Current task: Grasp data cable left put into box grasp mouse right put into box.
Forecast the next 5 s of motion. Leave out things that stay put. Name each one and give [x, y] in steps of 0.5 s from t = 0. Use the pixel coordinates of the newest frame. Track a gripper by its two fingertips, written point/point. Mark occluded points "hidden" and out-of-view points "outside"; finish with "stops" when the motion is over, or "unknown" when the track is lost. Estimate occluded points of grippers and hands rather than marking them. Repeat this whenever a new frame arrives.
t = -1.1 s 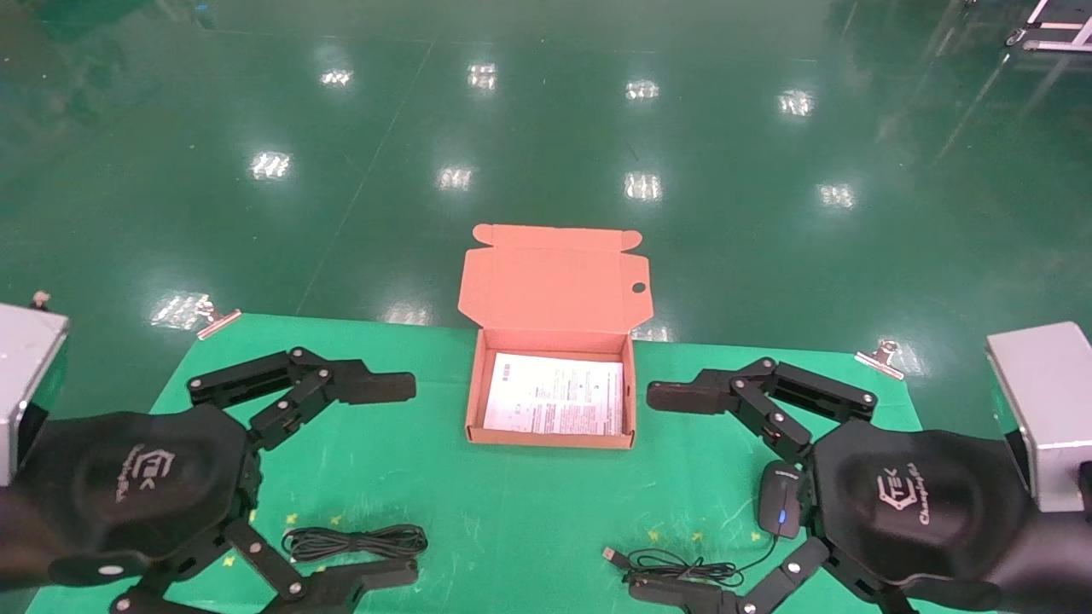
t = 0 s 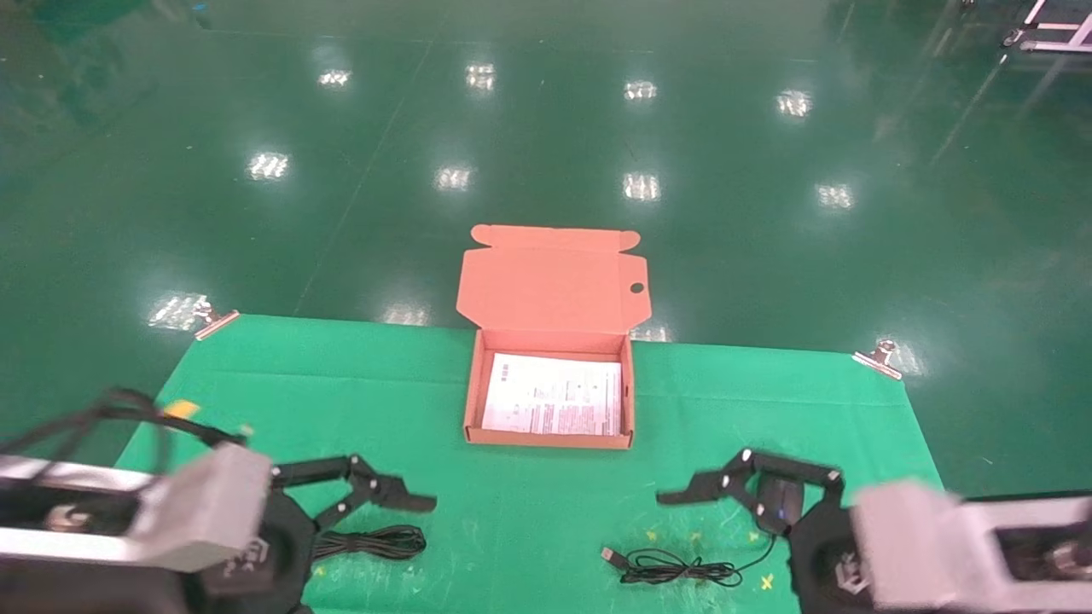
coiled black data cable: [355, 542] [355, 542] [355, 542] [355, 542] [355, 542] [355, 542] [356, 538] [358, 524] [355, 479] [343, 394] [386, 276]
black wired mouse: [778, 500] [778, 500] [778, 500] [778, 500] [778, 500] [778, 500] [778, 500] [778, 500] [782, 481] [792, 435] [678, 317]
robot's left gripper: outside/[431, 520] outside/[398, 522] [353, 611]/[380, 531] [365, 598]/[378, 525] [355, 577]/[365, 509] [344, 560]/[352, 495] [347, 555]/[353, 501] [352, 543]/[355, 514] [350, 526]/[351, 516] [345, 412]/[346, 403] [393, 244]/[393, 236]
robot's right gripper: outside/[670, 529] outside/[739, 583] outside/[734, 578] outside/[704, 574] outside/[694, 550] outside/[694, 546] [711, 611]/[693, 550] [704, 598]/[693, 563] [703, 577]/[700, 567] [740, 377]/[740, 371] [644, 145]/[645, 137]

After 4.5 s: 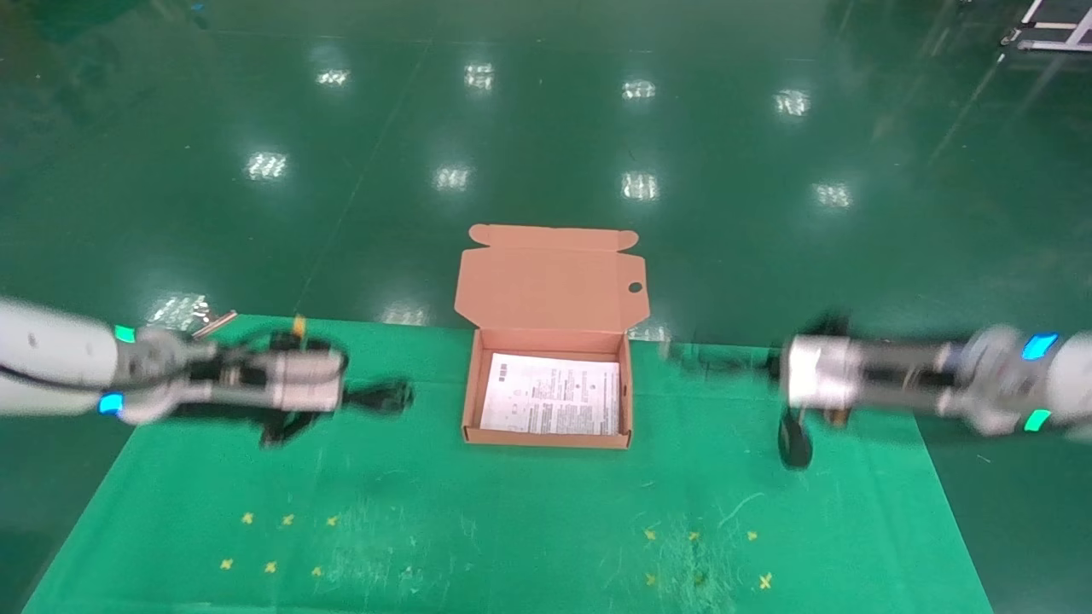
coiled black data cable: [343, 394] [386, 276] [411, 194] [360, 248] [305, 285] [305, 285] [328, 291] [441, 323] [494, 351] [532, 378] [555, 394]
black wired mouse: [792, 435] [678, 317] [583, 231] [565, 283] [544, 369] [520, 388] [536, 399] [546, 406] stops
robot's left gripper: [345, 412]/[346, 403] [393, 244]/[393, 236] [400, 211]/[400, 202] [342, 269]/[342, 260] [290, 300]/[290, 292] [288, 301]/[288, 293] [306, 308]/[306, 299] [421, 332]/[422, 324] [530, 358]/[532, 351] [547, 381]/[548, 374] [538, 358]/[540, 344]
robot's right gripper: [740, 377]/[740, 371] [644, 145]/[645, 137] [571, 103]/[572, 95] [559, 211]/[560, 204] [517, 287]/[517, 281] [534, 325]/[536, 320] [554, 349]/[556, 342] [599, 324]/[607, 303] [672, 294]/[693, 245] [690, 303]/[720, 237] [692, 294]/[724, 224]

